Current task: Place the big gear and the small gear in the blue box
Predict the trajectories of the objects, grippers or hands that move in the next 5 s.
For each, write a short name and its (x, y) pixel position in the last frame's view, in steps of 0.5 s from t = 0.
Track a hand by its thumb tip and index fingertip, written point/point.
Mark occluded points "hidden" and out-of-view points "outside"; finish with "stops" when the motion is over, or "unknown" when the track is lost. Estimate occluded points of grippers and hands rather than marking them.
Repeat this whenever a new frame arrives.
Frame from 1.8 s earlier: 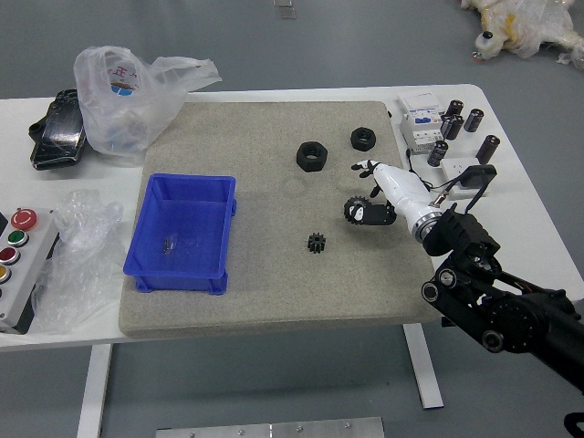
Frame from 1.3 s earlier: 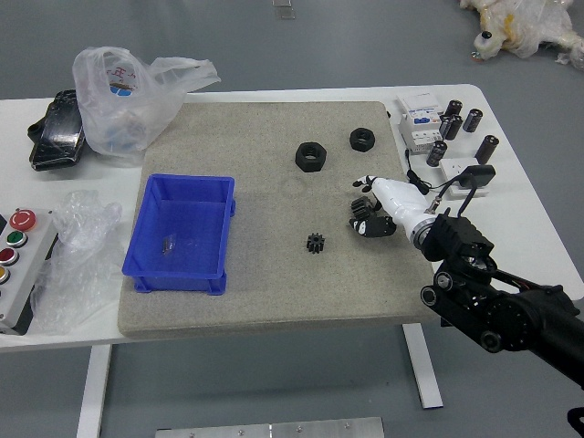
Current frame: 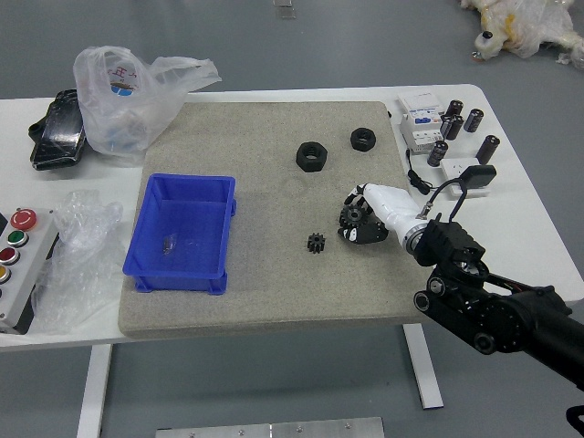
big black gear: (353, 217) (324, 205) (251, 204) (207, 223) (213, 232) (203, 236) stops
small black gear: (316, 243) (316, 243) (316, 243) hidden hidden (316, 243) (316, 243) (316, 243) (318, 242) (284, 232) (266, 231)
white and black robot hand: (340, 231)/(346, 203) (313, 218)/(316, 193) (243, 221)/(239, 191) (199, 240)/(184, 203) (193, 244)/(171, 198) (278, 196)/(276, 161) (301, 236)/(306, 203) (300, 255)/(309, 227) (315, 247)/(316, 232) (266, 203)/(264, 194) (238, 194)/(230, 179)

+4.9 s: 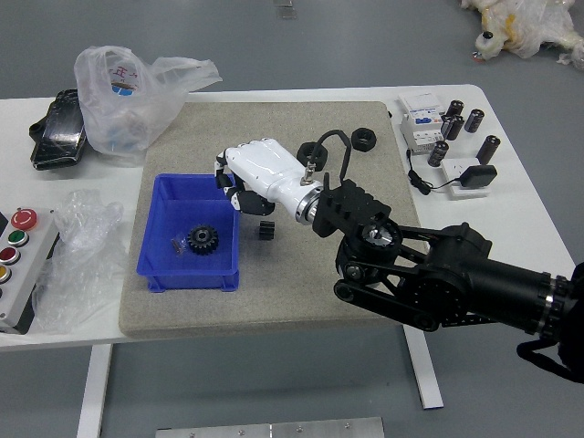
small black gear: (266, 231) (266, 231) (266, 231) (266, 235) (266, 238) (266, 238) (266, 238) (264, 240) (267, 241) (269, 213) (241, 202)
white and black robot hand: (227, 191)/(219, 183) (279, 209)/(272, 163) (261, 249)/(260, 195) (270, 246)/(267, 219) (278, 233)/(270, 224) (278, 220)/(266, 215) (266, 243)/(258, 207) (256, 258)/(255, 221) (268, 251)/(266, 230) (270, 222)/(268, 202) (242, 213)/(238, 190)

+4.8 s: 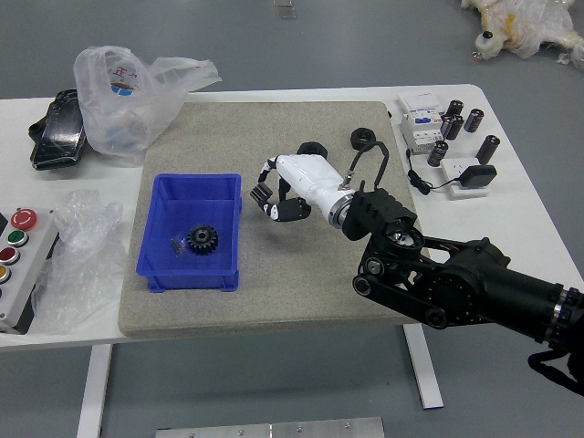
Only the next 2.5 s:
small black gear: (261, 193) (210, 215) (214, 252) (214, 266) stops
white and black robot hand: (261, 203)/(260, 183) (212, 229)/(205, 202) (214, 220)/(205, 161) (273, 162)/(279, 104) (369, 135)/(387, 88) (422, 143)/(437, 110)

